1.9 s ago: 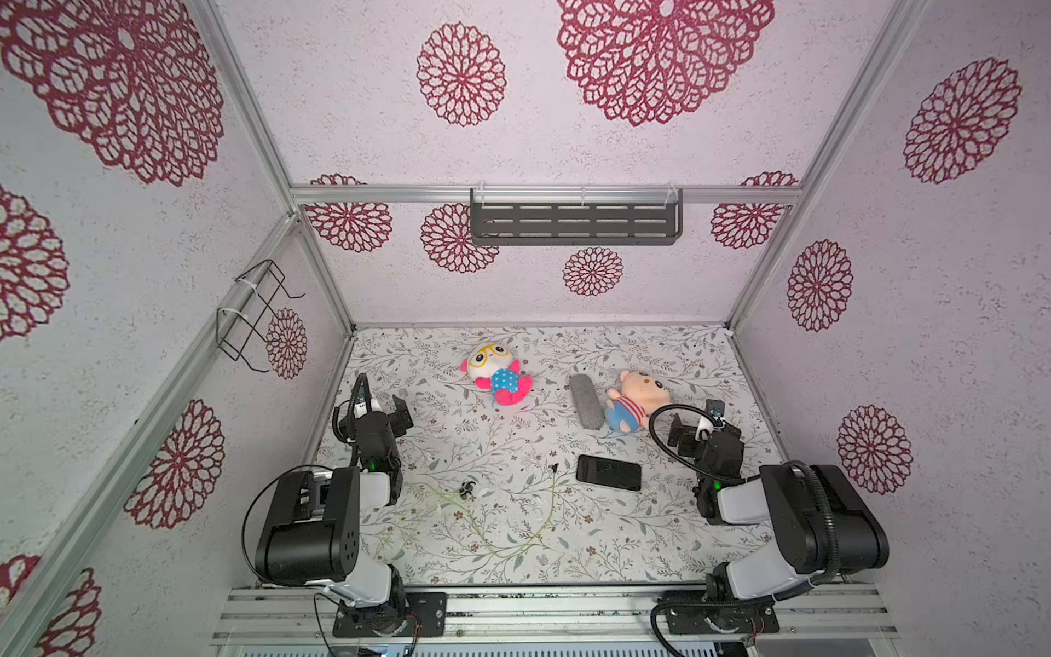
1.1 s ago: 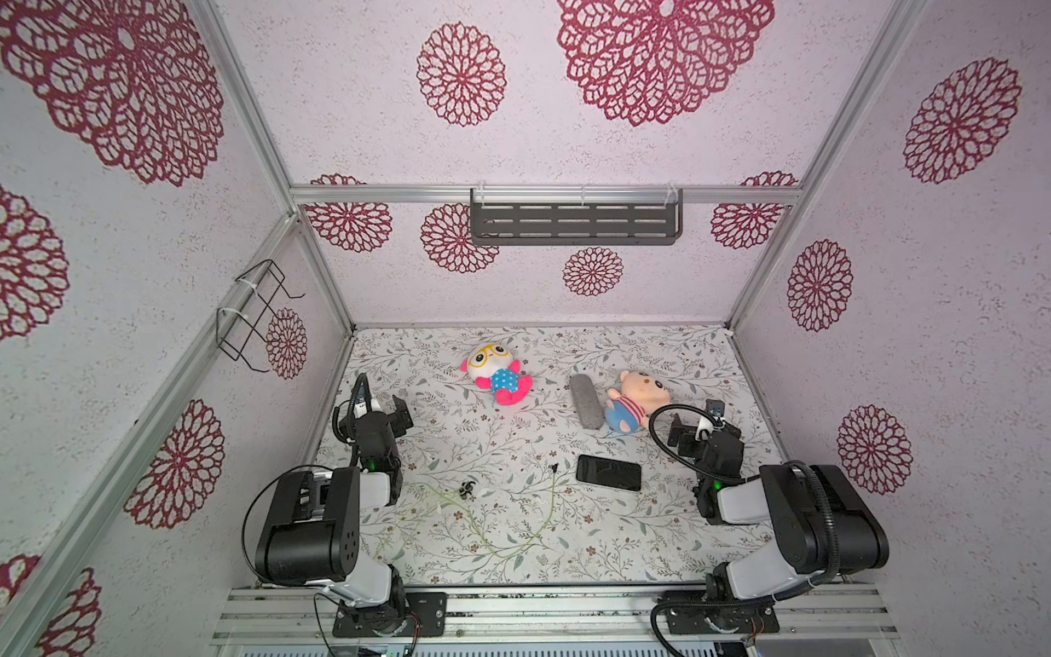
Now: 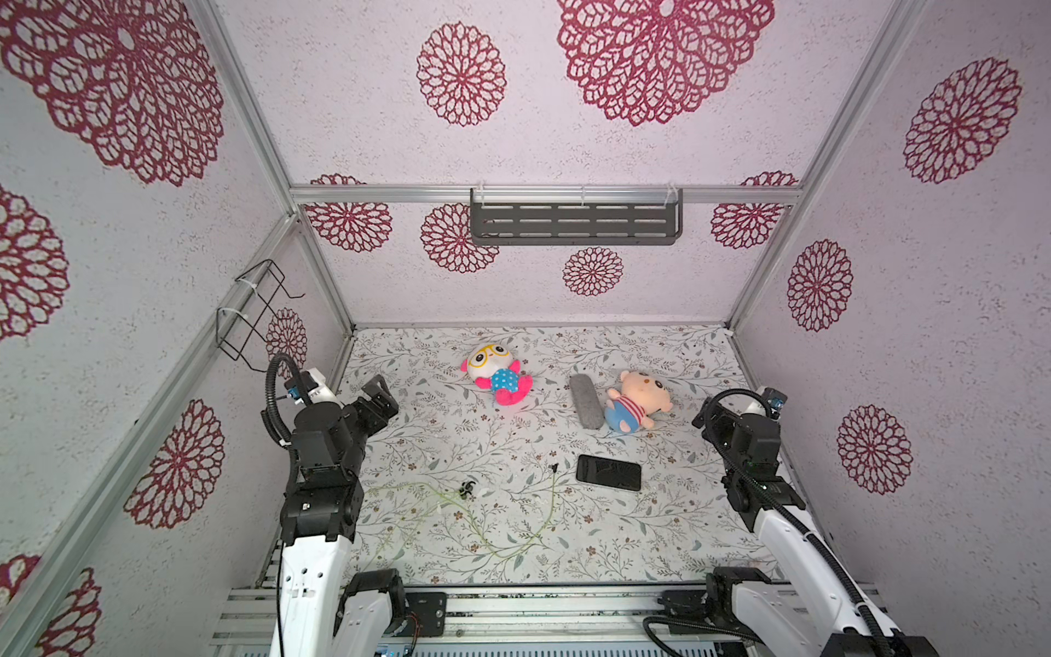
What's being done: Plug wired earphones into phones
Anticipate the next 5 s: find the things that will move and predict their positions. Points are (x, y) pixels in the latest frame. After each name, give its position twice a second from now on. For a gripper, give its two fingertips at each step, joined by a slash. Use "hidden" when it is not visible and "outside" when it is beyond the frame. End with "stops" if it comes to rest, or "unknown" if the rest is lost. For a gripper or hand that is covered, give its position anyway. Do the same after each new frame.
green wired earphones: (491, 511) (491, 511) (491, 511) (491, 511) (491, 511) (491, 511) (491, 509) (490, 498) (488, 485) stops
robot's left gripper: (343, 404)/(380, 378) (444, 438)/(480, 427) (535, 451)/(556, 452) (549, 472)/(562, 473) (549, 481)/(557, 481) (550, 480)/(552, 480) (549, 476)/(551, 476) (542, 425)/(544, 426) (544, 425)/(545, 426) (549, 442)/(550, 444) (553, 450)/(554, 452)
robot's right gripper: (709, 400)/(749, 423) (692, 408)/(731, 429) (697, 432)/(736, 456) (693, 440)/(732, 465) (690, 442)/(728, 466) (684, 439)/(719, 462) (673, 430)/(709, 448) (644, 401)/(680, 390) (588, 453)/(595, 403) (572, 447)/(572, 416) (566, 440)/(564, 428)

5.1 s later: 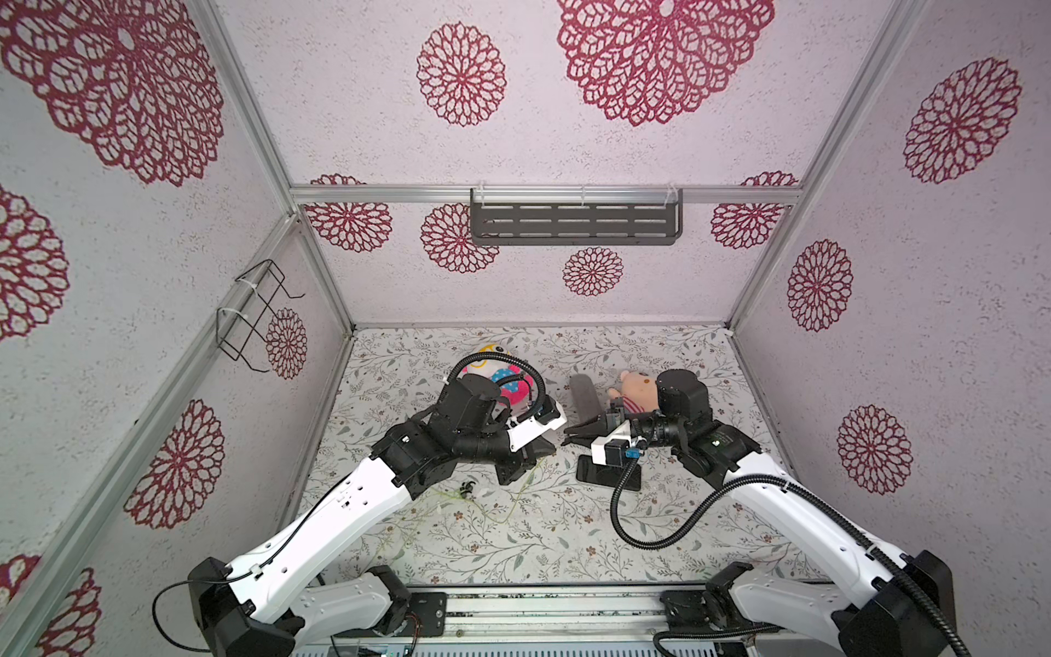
robot's left gripper: (553, 450)/(554, 452) (549, 446)/(550, 448) (542, 433)/(551, 456) (558, 438)/(563, 455) (560, 448)/(562, 452) (540, 432)/(542, 435) (507, 398)/(510, 398) (517, 400)/(519, 399) stops
robot's right gripper: (565, 439)/(564, 431) (565, 441)/(565, 439) (567, 450)/(567, 447) (562, 452)/(562, 449) (561, 451)/(561, 448) (568, 470)/(575, 418) (583, 468)/(594, 422) (609, 495)/(615, 455) (604, 490)/(608, 452) (602, 492)/(604, 455) (601, 491)/(602, 459)

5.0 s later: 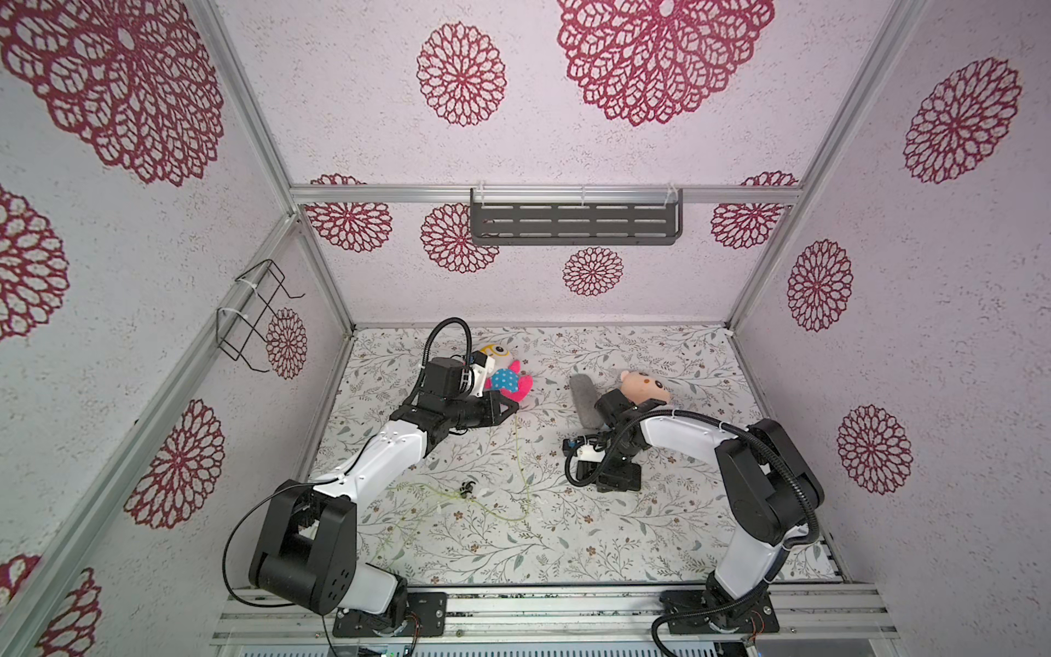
black smartphone: (608, 473) (608, 475) (604, 458) (606, 443) (600, 439) stops
robot's left gripper: (515, 407)/(517, 407) (514, 408)/(516, 408) (535, 411)/(537, 411) (554, 417)/(555, 418) (560, 433)/(562, 434) stops
robot's right gripper: (601, 491)/(602, 459) (601, 491)/(601, 462) (594, 470)/(599, 439) (591, 456)/(602, 424) (584, 451)/(594, 418) stops

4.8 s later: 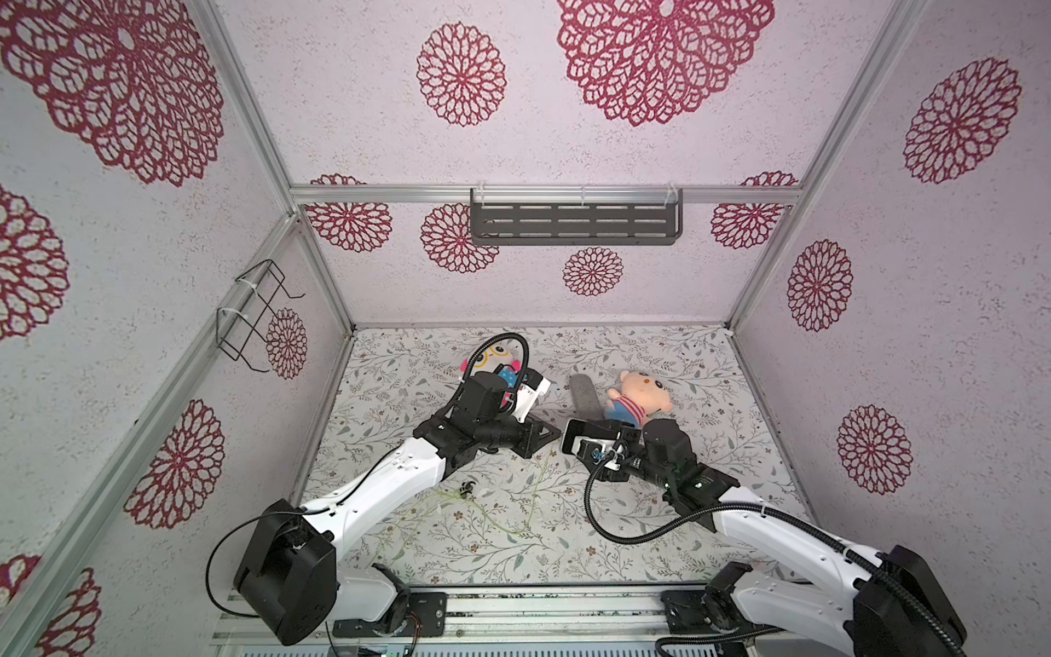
black smartphone: (594, 442) (594, 439) (594, 439) (593, 441) (591, 452) (599, 452) (602, 466) (605, 477) stops
robot's left gripper: (557, 434)/(560, 435) (558, 431)/(560, 432) (559, 431)/(561, 433) (560, 434)/(563, 435) (531, 409)/(556, 421) (478, 376)/(514, 385) (464, 375)/(503, 384) (447, 377)/(487, 384) (423, 375)/(465, 377) (380, 395)/(425, 391) (366, 415)/(408, 405)
robot's right gripper: (578, 455)/(587, 423) (579, 453)/(588, 421) (578, 454)/(588, 421) (579, 457)/(588, 425) (580, 466)/(587, 434) (588, 464)/(594, 433) (596, 482)/(597, 452) (600, 493)/(600, 465) (598, 495)/(599, 457) (641, 414)/(682, 395) (687, 434)/(733, 440)

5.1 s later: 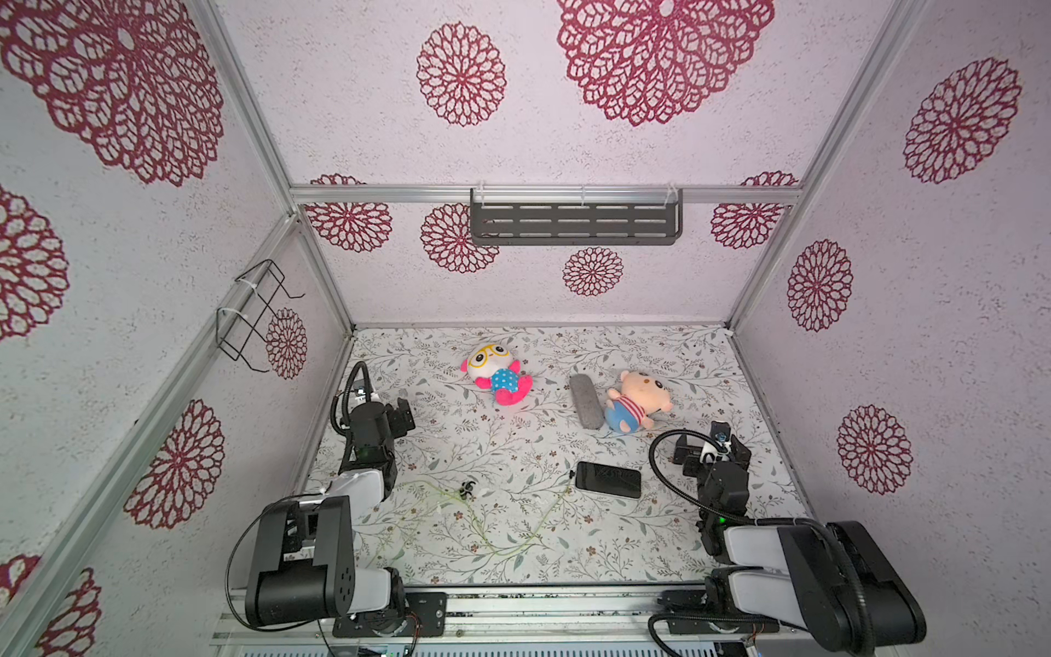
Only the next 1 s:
robot's right gripper: (685, 431)/(731, 437) (680, 412)/(723, 418) (680, 413)/(723, 420)

